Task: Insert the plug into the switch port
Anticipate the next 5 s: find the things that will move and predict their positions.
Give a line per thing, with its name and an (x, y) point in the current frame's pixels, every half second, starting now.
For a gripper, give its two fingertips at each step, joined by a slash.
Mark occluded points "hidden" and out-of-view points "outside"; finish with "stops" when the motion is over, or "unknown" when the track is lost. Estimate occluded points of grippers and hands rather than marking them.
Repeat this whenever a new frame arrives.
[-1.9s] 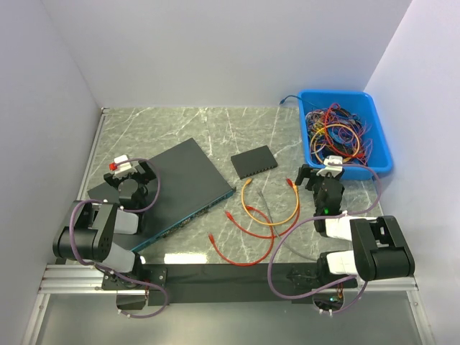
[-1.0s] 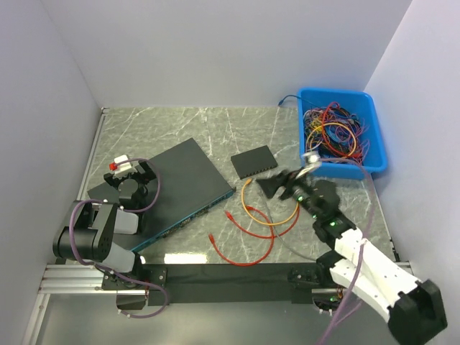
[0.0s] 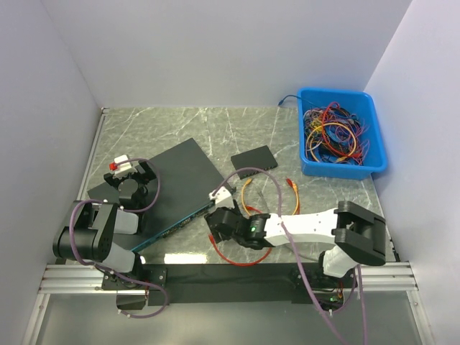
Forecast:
red network cable: (246, 240) (245, 239) (244, 237) (241, 235) (231, 228) (228, 227) (227, 227) (227, 225) (225, 220) stops
robot's left gripper: (121, 170)/(144, 161) (121, 163)/(143, 153) (131, 156)/(151, 144) (144, 176)/(158, 170) (176, 189)/(180, 192) (186, 196)/(190, 205) (198, 204)/(200, 210) (200, 201)/(201, 201) (194, 193)/(194, 193) stops
robot's right gripper: (214, 230)/(229, 221) (211, 239)/(222, 232) (211, 244)/(216, 240) (211, 244)/(211, 244) (203, 229)/(203, 229) (205, 221)/(205, 221) (202, 220)/(202, 220) (201, 216)/(203, 214) (198, 203)/(207, 194) (196, 206)/(202, 200) (193, 204)/(198, 201)

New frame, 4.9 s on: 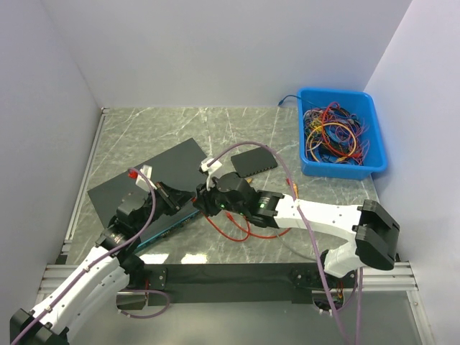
red network cable: (225, 221) (225, 221) (225, 221) (226, 221) (221, 232) (208, 242) (203, 243) stops
robot's left gripper: (193, 193)/(194, 193) (193, 192)/(193, 192) (193, 192)/(193, 192) (185, 195)/(194, 190) (147, 184)/(163, 171) (122, 196)/(133, 176) (130, 192)/(140, 174) (136, 190)/(146, 174) stops
robot's right gripper: (193, 204)/(198, 200) (193, 204)/(199, 199) (194, 203)/(196, 201) (195, 205)/(197, 204) (193, 238)/(194, 237) (173, 250)/(174, 249) (163, 252)/(164, 251) (166, 245)/(168, 244) stops

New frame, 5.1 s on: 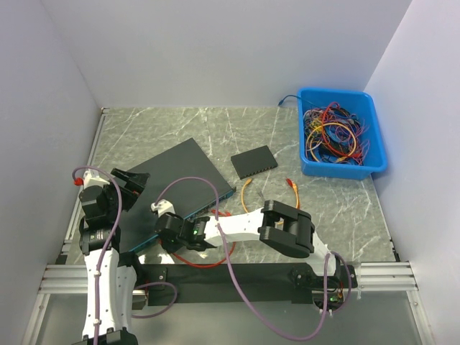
red network cable: (203, 241) (203, 241) (202, 242) (201, 243) (201, 243) (200, 242) (197, 236) (202, 230) (226, 227) (248, 215) (249, 216)
robot's left gripper: (136, 190)/(147, 174) (136, 190)/(147, 174) (136, 190)/(147, 174) (134, 187)/(146, 172) (124, 180)/(142, 166) (123, 181)/(141, 168) (122, 181)/(141, 167) (122, 181)/(140, 167) (124, 180)/(142, 167) (173, 186)/(186, 180) (203, 191)/(212, 188)
robot's right gripper: (164, 245)/(165, 244) (164, 243)/(165, 242) (164, 244)/(165, 243) (163, 245)/(164, 244) (163, 245)/(164, 244) (163, 244)/(164, 243) (157, 236)/(158, 235) (157, 234)/(158, 234) (197, 224)/(198, 223) (226, 191)/(227, 191) (229, 197)/(229, 197)

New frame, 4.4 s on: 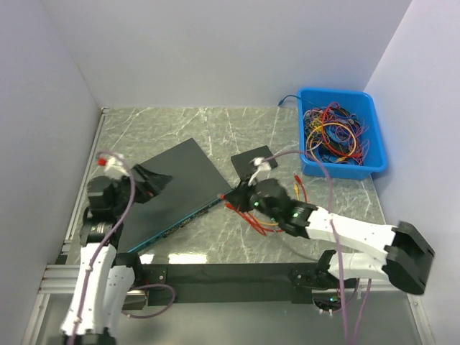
red network cable: (248, 214) (249, 216) (250, 218) (247, 224) (247, 221) (249, 221) (247, 221) (246, 219) (246, 218) stops
red network cable: (274, 211) (274, 211) (274, 211) (276, 209) (285, 201) stops
robot's left gripper: (158, 183)/(170, 176) (202, 189)/(211, 186) (195, 183)/(206, 180) (190, 184)/(203, 179) (187, 184)/(200, 179) (185, 185)/(198, 180) (185, 187)/(199, 183) (185, 189)/(198, 184) (185, 189)/(198, 184) (197, 195)/(207, 191) (204, 193)/(213, 188)
robot's right gripper: (225, 197)/(226, 197) (229, 197)/(229, 196) (228, 203)/(229, 203) (222, 215)/(223, 215) (214, 215)/(215, 214) (220, 213)/(221, 213) (218, 211)/(219, 211) (216, 208)/(217, 208) (217, 208)/(218, 207) (226, 197)/(227, 197) (224, 198)/(225, 197)

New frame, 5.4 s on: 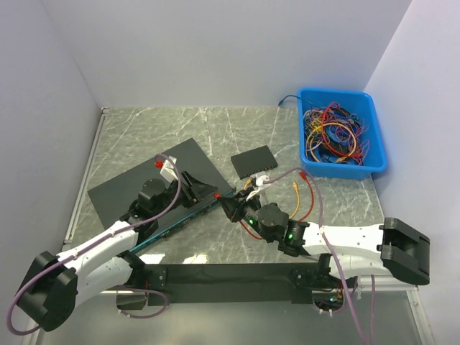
robot's left gripper: (210, 192)/(217, 188) (216, 186)/(216, 186) (217, 188)/(217, 188) (216, 189)/(216, 189) (215, 188)/(215, 188) (215, 189)/(216, 189) (187, 179)/(203, 174) (139, 184)/(160, 177) (135, 188)/(158, 180) stops
robot's right gripper: (219, 197)/(220, 196) (216, 197)/(217, 197) (211, 192)/(218, 189) (212, 195)/(217, 193) (213, 197)/(217, 196) (214, 198)/(215, 197) (221, 207)/(223, 207) (216, 218)/(218, 217) (214, 210)/(216, 210) stops

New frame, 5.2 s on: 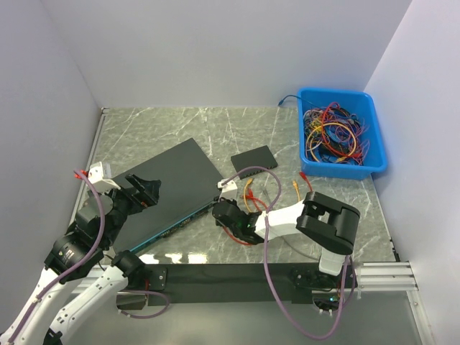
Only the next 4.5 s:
robot's right gripper: (216, 209)/(217, 208) (215, 209)/(217, 208) (216, 208)/(217, 208) (216, 206)/(217, 205) (215, 206)/(216, 206) (215, 205)/(217, 204) (214, 205)/(216, 205) (213, 204)/(214, 203) (209, 200)/(212, 198) (208, 196)/(221, 193)

